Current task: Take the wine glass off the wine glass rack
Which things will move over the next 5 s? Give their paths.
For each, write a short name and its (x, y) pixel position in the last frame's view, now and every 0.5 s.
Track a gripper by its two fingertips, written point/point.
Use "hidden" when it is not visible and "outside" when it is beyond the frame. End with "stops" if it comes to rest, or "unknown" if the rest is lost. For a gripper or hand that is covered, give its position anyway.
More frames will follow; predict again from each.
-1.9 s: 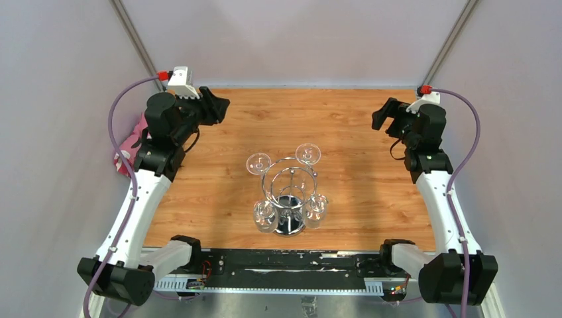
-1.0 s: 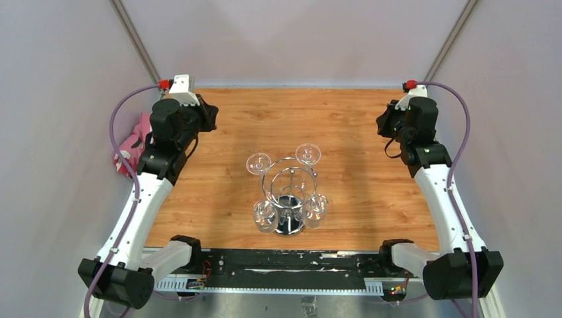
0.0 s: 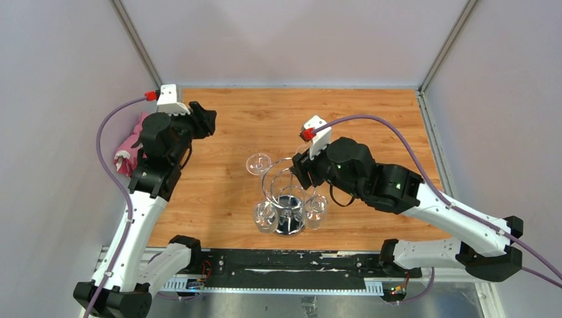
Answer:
chrome wine glass rack: (289, 196) (289, 196) (289, 196) (288, 196) (288, 180) (288, 157) (289, 144) (289, 139) stops
clear wine glass: (265, 216) (265, 216) (265, 216) (265, 215) (266, 196) (265, 169) (266, 152) (267, 147) stops
clear wine glass: (314, 211) (314, 211) (314, 211) (314, 210) (313, 193) (312, 167) (312, 153) stops
clear wine glass: (261, 168) (261, 168) (261, 168) (260, 167) (263, 151) (267, 127) (270, 113) (271, 109) stops
clear wine glass: hidden hidden hidden (306, 158) hidden hidden hidden hidden hidden (310, 105) (310, 105)
robot's left gripper: (200, 112)/(214, 110) (199, 113)/(213, 111) (199, 116)/(214, 114) (202, 118)/(215, 117) (203, 117)/(215, 115) (206, 116)/(218, 114) (215, 119)/(225, 118) (229, 126)/(239, 125) (244, 126)/(252, 125) (251, 129)/(258, 128) (259, 134)/(266, 133)
robot's right gripper: (290, 168)/(304, 156) (285, 176)/(298, 163) (282, 172)/(284, 169) (283, 168)/(285, 166) (283, 151)/(286, 150) (287, 125)/(289, 124) (288, 111)/(290, 110) (289, 105)/(292, 104) (286, 106)/(303, 98) (305, 98)/(320, 92) (312, 104)/(327, 99)

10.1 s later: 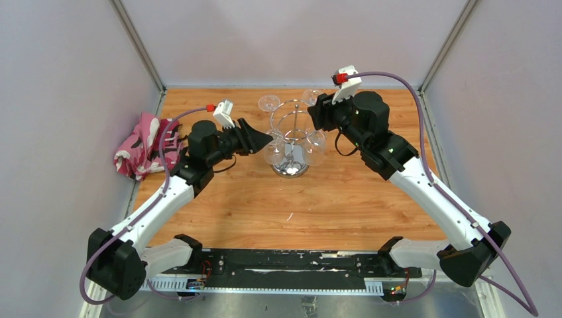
clear wine glass: (270, 110) (270, 112) (268, 115) (267, 117) stops
robot's left gripper: (265, 138)/(272, 137) (270, 138)/(276, 137) (273, 140)/(278, 139) (274, 142)/(277, 141) (274, 142)/(277, 141) (275, 141)/(277, 141) (275, 141)/(277, 141) (275, 140)/(277, 139) (274, 139)/(276, 139) (274, 143)/(276, 143) (278, 155)/(279, 156)
robot's right gripper: (309, 107)/(322, 102) (309, 107)/(321, 103) (309, 107)/(321, 103) (308, 108)/(319, 104) (297, 126)/(308, 119) (286, 162)/(297, 153) (283, 163)/(289, 158) (284, 154)/(287, 152) (283, 152)/(285, 151) (286, 154)/(289, 152) (281, 138)/(283, 136)

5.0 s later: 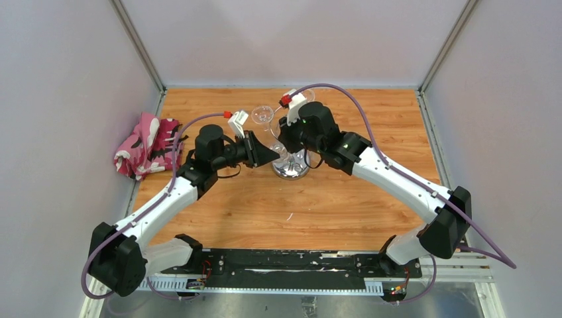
clear wine glass: (280, 154) (278, 153) (278, 154) (277, 158) (274, 163) (269, 160) (275, 139) (292, 127) (289, 128) stops
robot's left gripper: (278, 155)/(279, 155) (272, 154)/(274, 154) (276, 155)/(277, 154) (276, 155)/(276, 154) (272, 159)/(273, 158) (261, 165)/(261, 164) (268, 139)/(267, 139) (271, 131)/(269, 131) (266, 135)/(264, 136) stops
robot's right gripper: (279, 137)/(282, 136) (278, 135)/(280, 134) (277, 136)/(280, 134) (277, 137)/(279, 135) (277, 139)/(280, 137) (279, 139)/(281, 137) (322, 134)/(339, 126) (314, 144)/(321, 133) (317, 149)/(314, 133) (314, 140)/(308, 127) (306, 136)/(300, 128)

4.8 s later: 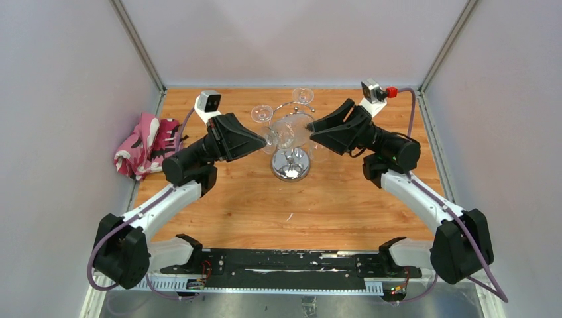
clear wine glass: (289, 132) (293, 130) (299, 127) (307, 139) (335, 111) (368, 99) (377, 115) (375, 126) (377, 129) stops
robot's left gripper: (266, 139)/(264, 140) (271, 134)/(270, 134) (277, 126)/(276, 126) (285, 112)/(278, 113) (293, 86)/(293, 86) (265, 102)/(265, 102) (260, 112)/(261, 112) (268, 116)/(268, 116) (269, 115)/(269, 115) (271, 116)/(271, 116) (294, 117)/(294, 117)
robot's right gripper: (311, 134)/(305, 126) (302, 138)/(297, 130) (304, 135)/(302, 132) (311, 141)/(309, 138) (331, 108)/(333, 106) (367, 95)/(370, 95) (368, 116)/(371, 116) (368, 126)/(371, 126) (368, 130)/(373, 130) (369, 124)/(380, 123) (367, 105)/(377, 106)

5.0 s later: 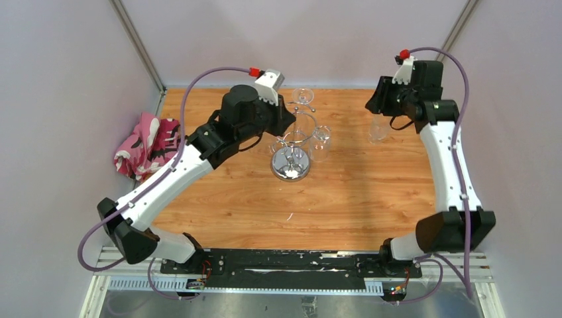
clear wine glass: (320, 143) (320, 143) (320, 143) (320, 143) (320, 143) (320, 142) (319, 143) (320, 142) (323, 143) (329, 144) (337, 138)
robot's left gripper: (294, 117)/(295, 117) (311, 128)/(312, 128) (315, 131)/(316, 131) (316, 131)/(316, 131) (315, 132)/(315, 132) (315, 132)/(315, 132) (315, 132)/(315, 132) (314, 132)/(314, 132) (301, 126)/(301, 126) (298, 127)/(298, 128) (291, 132)/(292, 133)
robot's right gripper: (366, 106)/(376, 106) (332, 121)/(336, 122) (329, 134)/(333, 134) (327, 136)/(332, 137) (323, 133)/(326, 134) (322, 132)/(324, 132) (318, 130)/(321, 131) (316, 129)/(316, 129) (318, 130)/(318, 130) (329, 130)/(329, 130) (342, 137)/(342, 137)

